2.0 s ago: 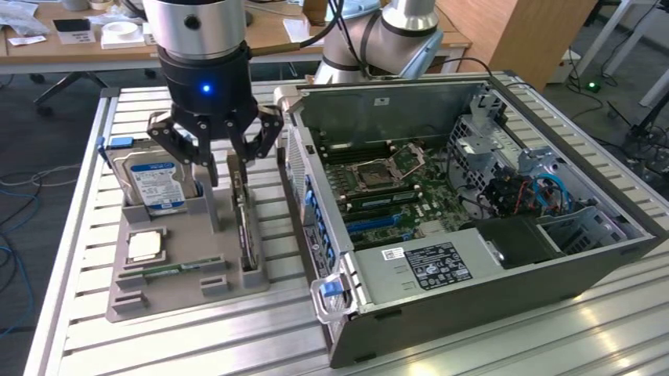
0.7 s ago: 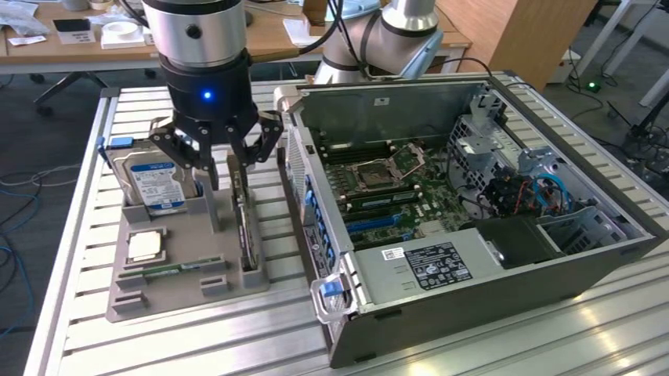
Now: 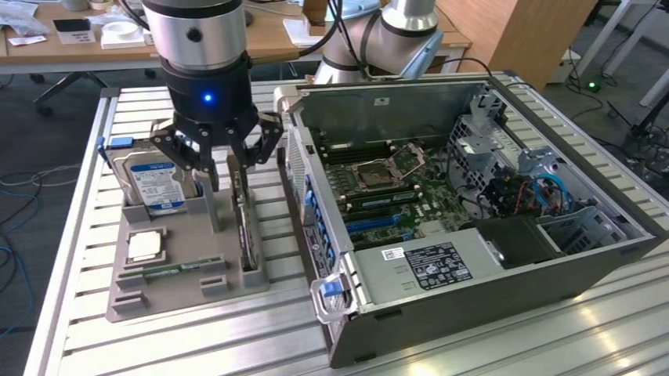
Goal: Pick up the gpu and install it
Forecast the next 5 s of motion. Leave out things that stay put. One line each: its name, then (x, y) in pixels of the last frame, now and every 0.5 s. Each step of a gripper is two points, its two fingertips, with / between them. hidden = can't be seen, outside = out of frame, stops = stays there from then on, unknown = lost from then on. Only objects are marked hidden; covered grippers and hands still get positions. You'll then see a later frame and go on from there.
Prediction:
gripper: (244, 185)/(218, 188) (244, 186)/(218, 188) (244, 187)/(218, 190) (244, 190)/(219, 192) (245, 196)/(220, 198) (245, 199)/(221, 201) stops

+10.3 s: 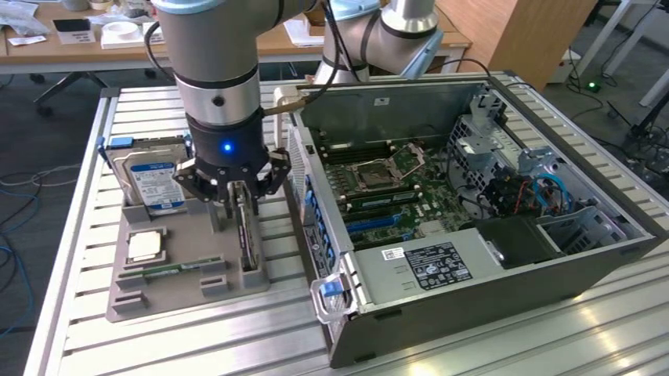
gripper: (255, 211)/(232, 213) (253, 212)/(230, 215) (253, 216)/(231, 219) (254, 220)/(231, 222) (254, 223)/(232, 225) stops

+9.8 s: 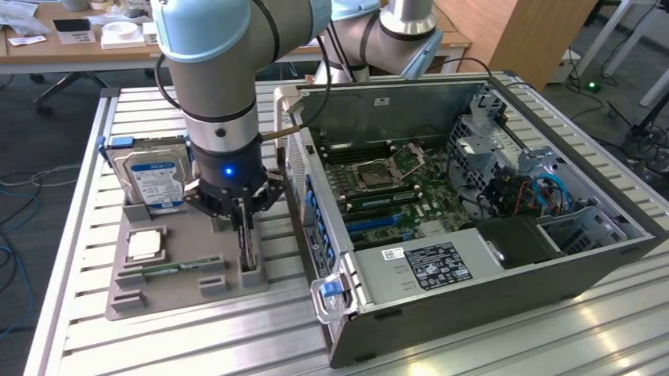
graphics card: (243, 218) (243, 218) (243, 218) (243, 218) (244, 218) (243, 216) (242, 213) (242, 210) (241, 206) (239, 200) (238, 196)
gripper: (249, 225)/(238, 226) (249, 225)/(238, 226) (249, 225)/(238, 226) (249, 225)/(238, 226) (249, 225)/(238, 226) (249, 223)/(237, 225) (248, 220)/(237, 221) (248, 216)/(236, 218) (248, 213)/(236, 215) (247, 208)/(235, 210) (246, 202)/(234, 204)

